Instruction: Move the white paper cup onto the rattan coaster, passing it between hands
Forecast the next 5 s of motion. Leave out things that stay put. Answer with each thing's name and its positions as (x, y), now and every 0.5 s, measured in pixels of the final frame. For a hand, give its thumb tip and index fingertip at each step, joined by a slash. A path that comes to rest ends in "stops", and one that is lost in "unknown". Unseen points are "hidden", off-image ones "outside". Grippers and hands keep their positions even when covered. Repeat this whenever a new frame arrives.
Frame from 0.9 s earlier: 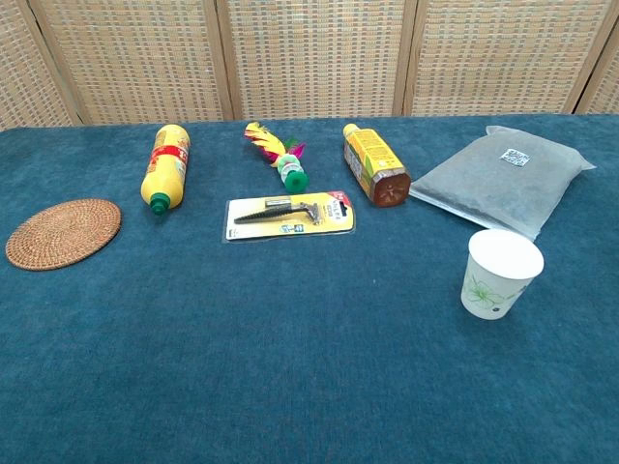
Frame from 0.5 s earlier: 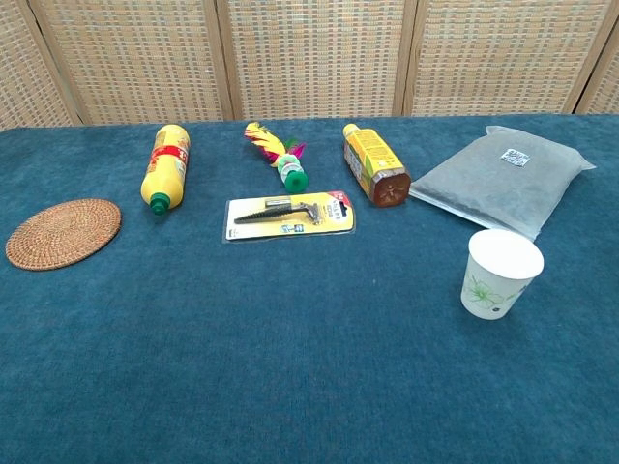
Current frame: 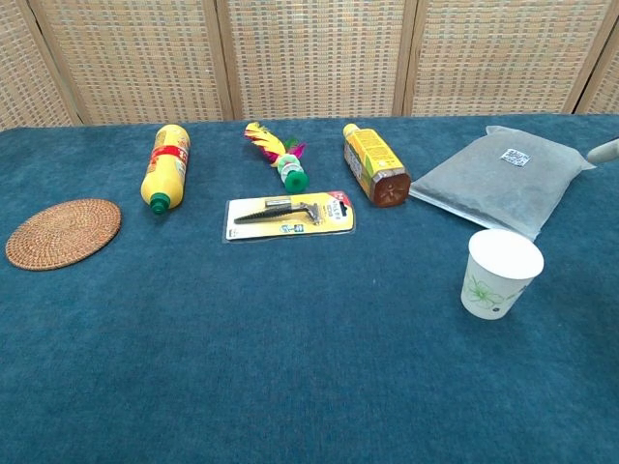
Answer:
white paper cup: (500, 273) (500, 273) (499, 273) (467, 255) (375, 229) (298, 243) (279, 259) stops
left robot hand: outside outside outside outside outside outside outside outside (26, 234)/(107, 121) (133, 258)/(230, 168) (208, 270)/(303, 190)
right robot hand: (617, 256)/(590, 158) (575, 296)/(496, 204) (526, 294)/(473, 234) (473, 271)/(432, 226) (376, 241)/(341, 200) (297, 254)/(267, 216) (277, 257)/(226, 186) (442, 202)/(363, 103) outside outside outside

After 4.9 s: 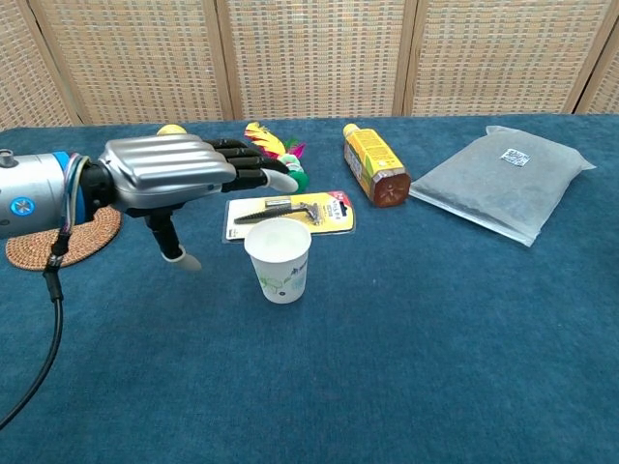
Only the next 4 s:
white paper cup: (279, 259) (279, 259) (236, 220) (156, 181) (35, 192) (37, 204) stops
left robot hand: (198, 267)/(295, 188) (246, 285)/(334, 202) (218, 242)/(274, 183) (149, 199)/(179, 160) (28, 206)/(52, 170) (33, 217)/(54, 182) (32, 224)/(89, 153) outside outside

